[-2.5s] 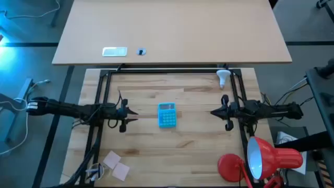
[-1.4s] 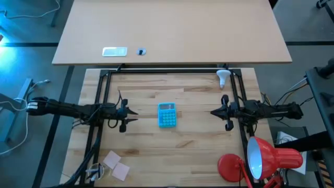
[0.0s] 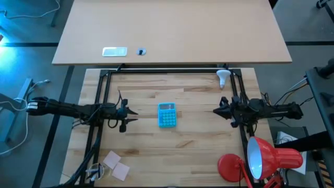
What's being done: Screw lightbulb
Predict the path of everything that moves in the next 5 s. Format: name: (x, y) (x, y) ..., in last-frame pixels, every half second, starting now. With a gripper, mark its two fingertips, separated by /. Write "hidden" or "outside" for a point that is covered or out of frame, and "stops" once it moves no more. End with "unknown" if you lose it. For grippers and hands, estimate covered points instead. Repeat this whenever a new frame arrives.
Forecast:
right gripper: (213, 111)/(213, 110) (227, 128)/(227, 127) (240, 144)/(242, 144) (247, 151)/(249, 151) (252, 156)/(257, 156) (254, 166)/(266, 164) (256, 173)/(270, 171) (256, 180)/(271, 177) (257, 183)/(271, 180) (260, 184)/(271, 181) (263, 184)/(270, 183)

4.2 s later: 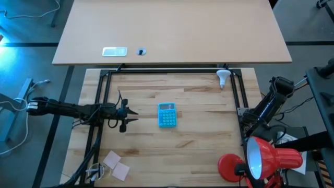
red desk lamp: (260, 162) (261, 162) (262, 162) (256, 158) (236, 136) (219, 103) (221, 80) (219, 77) (206, 89) (198, 100) (194, 110)
right gripper: (258, 184)/(271, 181) (261, 184)/(270, 182) (265, 184)/(269, 183) (259, 180)/(264, 179) (237, 156)/(241, 157) (209, 115)/(211, 115) (202, 85)/(203, 82) (198, 82)/(199, 79) (183, 96)/(184, 93) (176, 109)/(176, 105) (169, 119)/(170, 116)

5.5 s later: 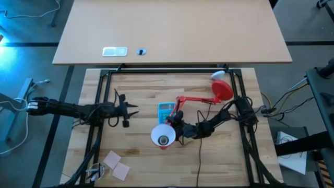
red desk lamp: (191, 112) (192, 111) (192, 112) (192, 114) (192, 116) (191, 116) (188, 114) (185, 106) (182, 102) (180, 103) (179, 103)
left gripper: (138, 107)/(139, 111) (141, 110)/(142, 114) (146, 125)/(146, 130) (150, 135)/(150, 143) (153, 140)/(153, 149) (159, 141)/(160, 150) (157, 138)/(158, 144) (151, 131)/(152, 136) (146, 122)/(147, 126) (145, 121)/(146, 125) (144, 120)/(145, 124)
right gripper: (166, 120)/(168, 117) (166, 118)/(168, 115) (166, 118)/(168, 115) (167, 119)/(168, 116) (167, 122)/(168, 119) (166, 124)/(168, 120) (166, 126)/(168, 118) (171, 128)/(172, 119) (174, 122)/(175, 113) (175, 115)/(176, 105) (176, 107)/(177, 98)

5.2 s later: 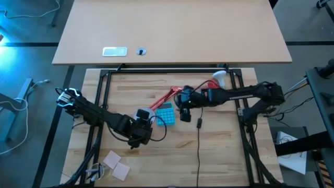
red desk lamp: (178, 103) (178, 103) (178, 103) (178, 102) (178, 101) (179, 100) (179, 100) (179, 100) (182, 100) (184, 100) (185, 100)
left gripper: (143, 120)/(145, 124) (143, 120)/(145, 124) (143, 120)/(145, 124) (143, 117)/(144, 121) (142, 115)/(144, 119) (143, 115)/(144, 119) (144, 115)/(145, 120) (144, 116)/(145, 121) (148, 118)/(149, 124) (153, 121)/(153, 127) (156, 122)/(156, 128)
right gripper: (176, 104)/(177, 95) (169, 102)/(168, 93) (166, 100)/(164, 93) (166, 98)/(164, 93) (169, 95)/(167, 91) (175, 91)/(172, 85) (180, 90)/(177, 84) (183, 89)/(180, 84) stops

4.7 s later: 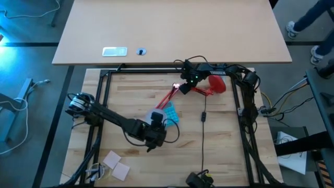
blue calculator: (168, 114) (169, 114) (168, 115) (166, 116) (166, 116) (166, 117) (166, 117) (166, 116) (167, 117) (168, 120) (169, 121)
left gripper: (156, 122)/(154, 128) (157, 122)/(156, 128) (156, 119)/(156, 127) (144, 113)/(144, 121) (138, 112)/(138, 117) (140, 116)/(140, 121) (140, 119)/(141, 124) (136, 119)/(136, 123) (138, 119)/(139, 125) (143, 123)/(143, 130) (141, 120)/(141, 127)
right gripper: (184, 87)/(182, 84) (184, 87)/(182, 84) (183, 89)/(181, 86) (182, 85)/(180, 79) (188, 88)/(186, 80) (199, 96)/(196, 88) (212, 91)/(210, 83) (213, 85)/(211, 77) (202, 78)/(199, 71) (199, 75)/(196, 68) (211, 81)/(209, 73)

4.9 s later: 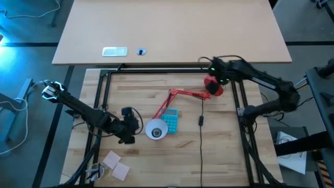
red desk lamp: (183, 104) (182, 104) (176, 108) (171, 108) (169, 107) (168, 107) (169, 107) (172, 110) (174, 112) stops
white lightbulb: (221, 79) (221, 79) (221, 79) (220, 79) (221, 79) (221, 79) (221, 79) (220, 78) (220, 77) (219, 77) (217, 72)
blue calculator: (169, 121) (169, 120) (169, 125) (170, 128) (170, 128) (170, 128) (170, 128) (171, 129) stops
left gripper: (139, 121)/(140, 127) (147, 119)/(147, 126) (150, 127)/(149, 134) (147, 127)/(147, 134) (141, 122)/(141, 130) (137, 118)/(136, 125) (139, 126)/(137, 132) (147, 131)/(146, 138) (149, 132)/(149, 138) (144, 130)/(144, 136) (142, 127)/(142, 134)
right gripper: (210, 80)/(208, 72) (218, 83)/(217, 75) (205, 77)/(204, 70) (197, 74)/(196, 67) (208, 77)/(208, 69) (213, 78)/(214, 69) (215, 79)/(220, 72) (215, 80)/(222, 75) (215, 80)/(223, 76) (216, 79)/(222, 77) (215, 75)/(220, 72)

